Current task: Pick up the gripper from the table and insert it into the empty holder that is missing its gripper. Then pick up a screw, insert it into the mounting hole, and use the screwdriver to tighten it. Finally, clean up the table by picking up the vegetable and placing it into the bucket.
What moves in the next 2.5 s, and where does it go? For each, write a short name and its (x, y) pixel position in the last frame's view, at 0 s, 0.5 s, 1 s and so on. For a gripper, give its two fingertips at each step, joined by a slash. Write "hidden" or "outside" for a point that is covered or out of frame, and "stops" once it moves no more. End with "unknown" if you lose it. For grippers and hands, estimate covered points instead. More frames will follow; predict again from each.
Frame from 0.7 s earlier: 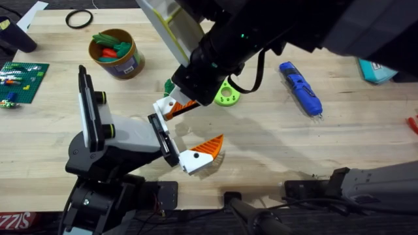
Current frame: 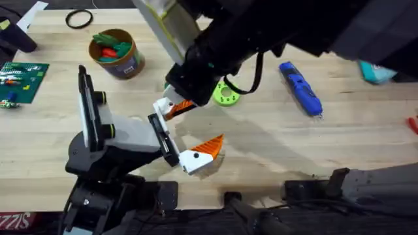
right gripper: (175, 95)/(198, 64) (174, 98)/(196, 67) (174, 101)/(195, 70) (175, 101)/(194, 72) (176, 100)/(193, 74) (176, 101)/(191, 76)

